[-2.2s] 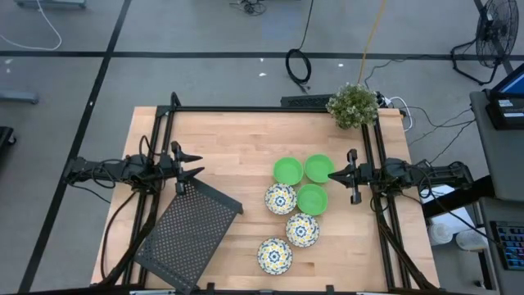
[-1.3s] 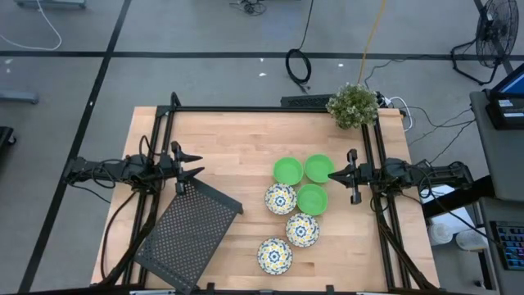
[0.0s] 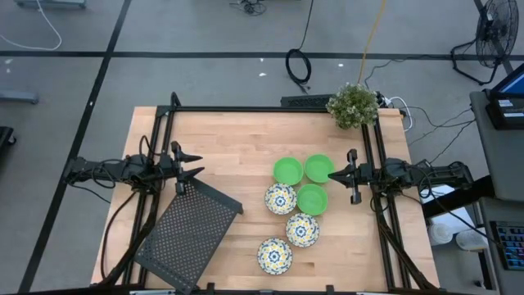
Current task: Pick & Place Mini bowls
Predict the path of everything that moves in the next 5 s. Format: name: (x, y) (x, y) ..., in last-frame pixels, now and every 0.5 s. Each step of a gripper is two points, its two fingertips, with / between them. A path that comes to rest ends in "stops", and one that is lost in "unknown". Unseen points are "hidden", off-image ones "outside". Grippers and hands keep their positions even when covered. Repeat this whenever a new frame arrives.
green plastic bowl: (319, 168) (319, 168) (319, 168) (319, 168) (319, 168) (319, 168) (319, 168) (319, 168) (319, 168) (315, 168) (307, 169)
robot's right gripper: (328, 177)/(328, 177) (328, 177)/(328, 177) (328, 177)/(328, 177) (332, 173)/(332, 173) (338, 167)/(338, 167) (335, 152)/(336, 151) (324, 157)/(332, 150) (332, 171)/(341, 167) (328, 169)/(335, 166) (328, 161)/(328, 161) (313, 140)/(313, 140)

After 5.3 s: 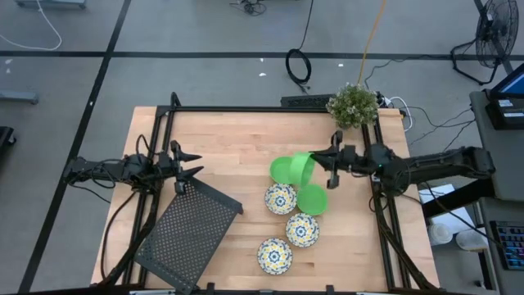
green plastic bowl: (302, 169) (287, 140) (277, 133) (272, 136) (274, 135) (268, 139) (252, 134) (212, 114) (185, 141) (169, 202) (190, 206)
robot's left gripper: (202, 157)/(204, 167) (198, 154)/(197, 163) (199, 151)/(198, 160) (242, 142)/(248, 152) (256, 144)/(263, 152) (252, 131)/(260, 138) (238, 126)/(238, 126) (200, 105)/(200, 106) (160, 96)/(160, 96) (183, 181)/(183, 181) (184, 198)/(184, 198)
robot's right gripper: (308, 153)/(308, 153) (299, 131)/(299, 131) (289, 128)/(289, 128) (285, 132)/(285, 132) (288, 132)/(288, 132) (285, 142)/(285, 142) (282, 146)/(285, 143) (289, 137)/(298, 129) stops

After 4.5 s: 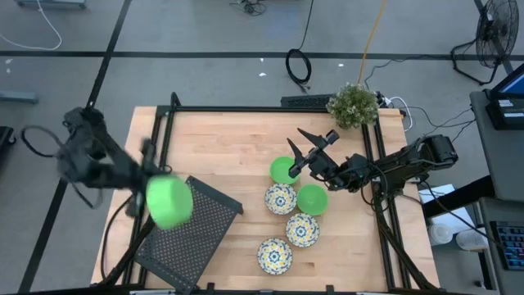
green plastic bowl: (169, 202) (190, 206) (182, 264) (175, 270) (172, 270) (172, 267) (171, 264) stops
robot's left gripper: (183, 181)/(183, 181) (184, 198)/(184, 198) (169, 249)/(169, 249) (160, 262)/(160, 262) (157, 258)/(158, 258) (154, 254)/(157, 255) (151, 240)/(163, 245) (188, 197)/(193, 208) (208, 166)/(213, 180) (232, 171)/(232, 186) (213, 135)/(214, 150)
robot's right gripper: (288, 138)/(297, 130) (287, 139)/(296, 130) (287, 138)/(296, 130) (290, 136)/(299, 127) (290, 137)/(299, 128) (290, 137)/(299, 128) (290, 136)/(299, 128) (291, 145)/(298, 135) (316, 159)/(322, 150) (324, 180)/(329, 173) (305, 187)/(307, 178)

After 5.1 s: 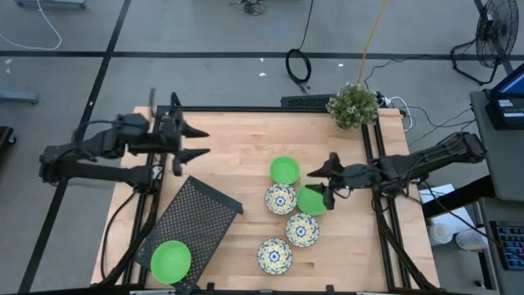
green plastic bowl: (312, 199) (312, 199) (312, 199) (314, 199) (321, 196) (328, 193) stops
robot's left gripper: (209, 134)/(209, 149) (207, 135)/(207, 150) (217, 140)/(218, 153) (213, 141)/(213, 156) (212, 154)/(210, 168) (212, 158)/(209, 173) stops
robot's right gripper: (306, 184)/(308, 175) (326, 185)/(333, 177) (323, 195)/(330, 190) (325, 196)/(333, 191) (337, 183)/(344, 179) (339, 189)/(346, 185) (342, 190)/(346, 187) (342, 188)/(344, 187) stops

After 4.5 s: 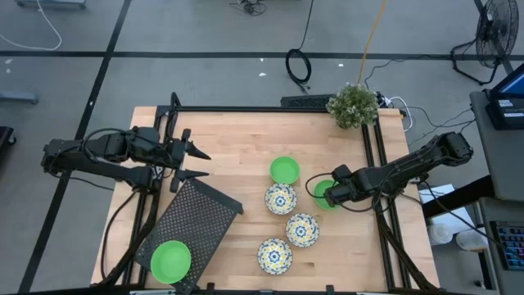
green plastic bowl: (329, 195) (329, 195) (330, 195) (325, 193) (317, 187) (315, 178) (310, 166) (306, 136) (300, 123) (292, 124) (302, 109)
robot's right gripper: (342, 188)/(343, 187) (340, 189)/(341, 188) (341, 188)/(342, 188) (336, 187)/(337, 187) (327, 178)/(327, 178) (324, 167)/(324, 167) (322, 155)/(322, 155) (321, 130)/(321, 130) (315, 116)/(315, 116) (306, 115)/(306, 115) (319, 105)/(319, 105)

